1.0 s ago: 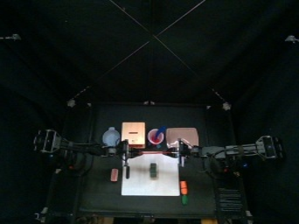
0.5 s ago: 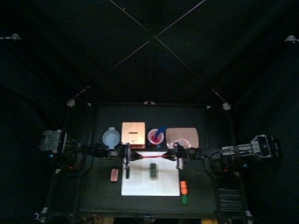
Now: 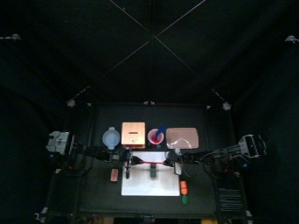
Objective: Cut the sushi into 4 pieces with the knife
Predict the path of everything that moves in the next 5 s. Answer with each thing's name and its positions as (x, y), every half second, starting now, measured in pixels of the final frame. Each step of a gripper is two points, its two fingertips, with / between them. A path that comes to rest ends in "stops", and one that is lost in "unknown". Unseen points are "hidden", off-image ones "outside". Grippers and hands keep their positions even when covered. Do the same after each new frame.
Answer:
red knife: (152, 163) (153, 165) (153, 165) (153, 165) (153, 166) (153, 166) (153, 165) (153, 163) (153, 167) (153, 169) (153, 171)
green sushi piece: (153, 166) (153, 166) (153, 166) (153, 166) (153, 165) (153, 164) (152, 162) (153, 159) stops
left gripper: (143, 161)/(143, 163) (145, 163)/(145, 165) (145, 163)/(145, 165) (145, 164)/(145, 166) (145, 165)/(145, 167) (145, 165)/(145, 167) (145, 163)/(145, 165) (146, 162)/(146, 164) (145, 166)/(145, 168) (145, 168)/(145, 170) (146, 169)/(146, 171)
right gripper: (163, 162)/(163, 164) (164, 164)/(164, 166) (164, 164)/(164, 166) (164, 165)/(164, 166) (164, 165)/(164, 167) (163, 165)/(163, 167) (163, 164)/(163, 166) (163, 163)/(163, 165) (164, 166)/(164, 168) (164, 168)/(164, 170) (164, 169)/(164, 171)

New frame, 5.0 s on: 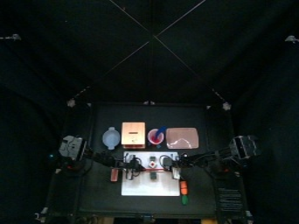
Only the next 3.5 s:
green sushi piece: (153, 174) (153, 174) (153, 174) (153, 174) (153, 174) (153, 172) (153, 169) (153, 168)

